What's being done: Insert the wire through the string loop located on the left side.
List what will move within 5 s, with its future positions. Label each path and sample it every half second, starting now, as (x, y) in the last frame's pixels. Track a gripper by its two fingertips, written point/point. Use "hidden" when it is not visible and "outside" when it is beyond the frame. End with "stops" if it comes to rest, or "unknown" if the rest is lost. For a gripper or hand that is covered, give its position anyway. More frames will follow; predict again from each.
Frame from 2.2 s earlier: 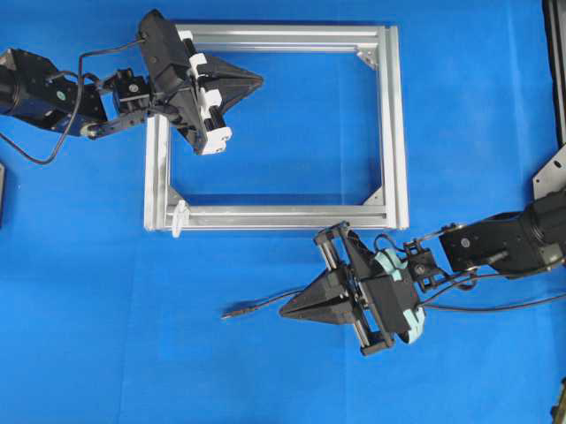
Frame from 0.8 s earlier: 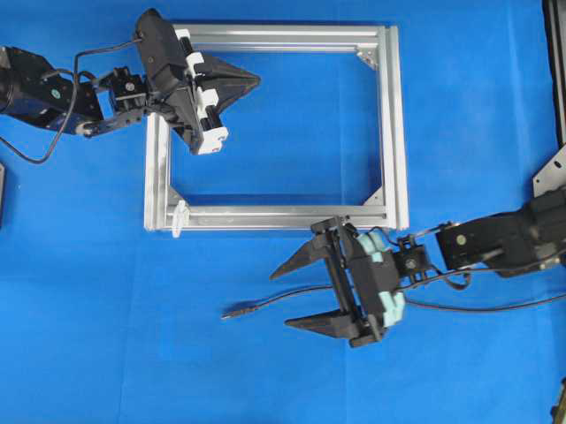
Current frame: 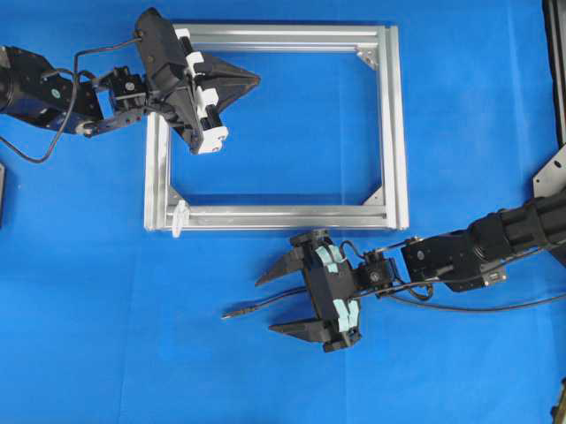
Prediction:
black wire with plug: (394, 300) (394, 303) (393, 302) (392, 299) (393, 296) (393, 296) (392, 292) (389, 272) (387, 250) (384, 251) (378, 257)
robot's right gripper: (272, 335)/(260, 286) (266, 311)/(266, 310) (266, 311)/(266, 311) (268, 302)/(267, 301) (269, 302)/(268, 301) (269, 302)/(268, 301) (269, 302)/(268, 301) (260, 260)/(260, 259) (257, 212)/(257, 211) (258, 213)/(258, 212) (236, 213)/(236, 212)

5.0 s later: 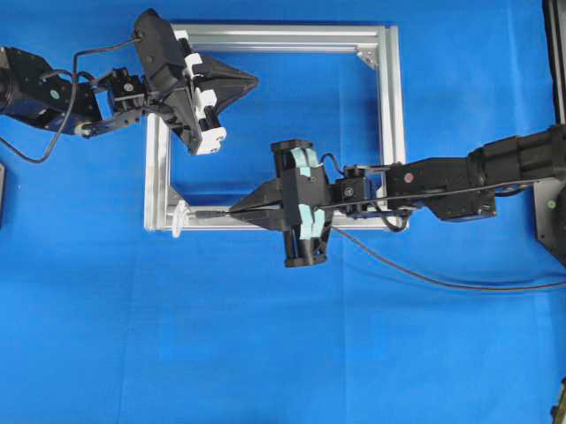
black wire with plug: (378, 257) (375, 257) (375, 257) (374, 258) (373, 259) (368, 260) (356, 260) (349, 261) stops
robot's left gripper: (257, 79)/(259, 83) (257, 79)/(259, 83) (257, 79)/(259, 83) (257, 79)/(259, 83) (258, 79)/(259, 83) (257, 79)/(259, 83) (257, 79)/(259, 83) (257, 79)/(259, 83) (228, 84)/(229, 87) (159, 87)/(161, 90) (148, 90)/(150, 94)
robot's right gripper: (235, 213)/(235, 212) (230, 213)/(230, 212) (231, 213)/(231, 213) (231, 213)/(231, 213) (231, 214)/(231, 213) (220, 218)/(220, 217) (187, 221)/(187, 220) (182, 220)/(182, 220) stops

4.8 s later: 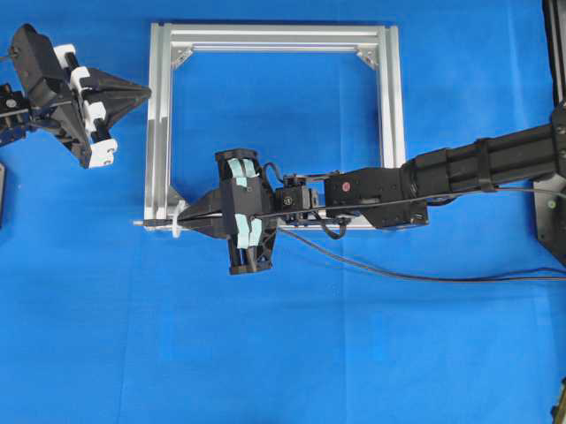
robot's left gripper: (148, 90)/(149, 93) (158, 130)/(159, 134) (160, 215)/(159, 219) (162, 225)/(161, 229) (165, 201)/(156, 254) (166, 199)/(157, 257) (169, 200)/(162, 256) (169, 200)/(162, 256) (169, 200)/(162, 255) (167, 221)/(166, 230) (167, 222)/(166, 230)

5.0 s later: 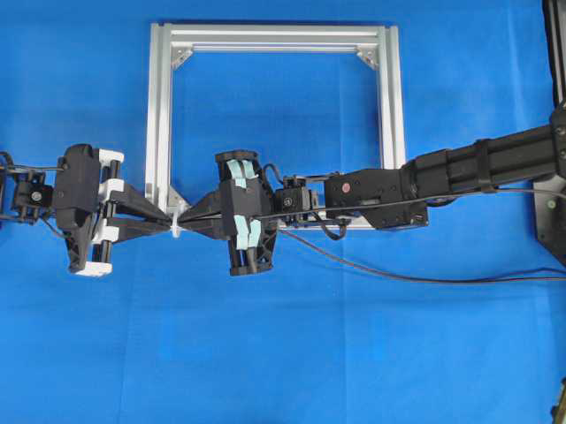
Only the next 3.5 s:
black wire with plug: (349, 263) (349, 266) (344, 264) (325, 260) (311, 256) (319, 255) (324, 254) (324, 254)
robot's left gripper: (167, 222)/(166, 230) (167, 222)/(166, 230) (157, 220)/(156, 229) (117, 217)/(115, 226) (83, 213)/(81, 222) (85, 214)/(83, 224) (88, 192)/(80, 241) (85, 187)/(73, 237)
robot's right gripper: (182, 221)/(182, 220) (192, 250)/(192, 195) (200, 251)/(200, 195) (208, 250)/(208, 195) (210, 250)/(209, 195) (210, 251)/(209, 195) (209, 250)/(209, 195) (201, 244)/(200, 183)

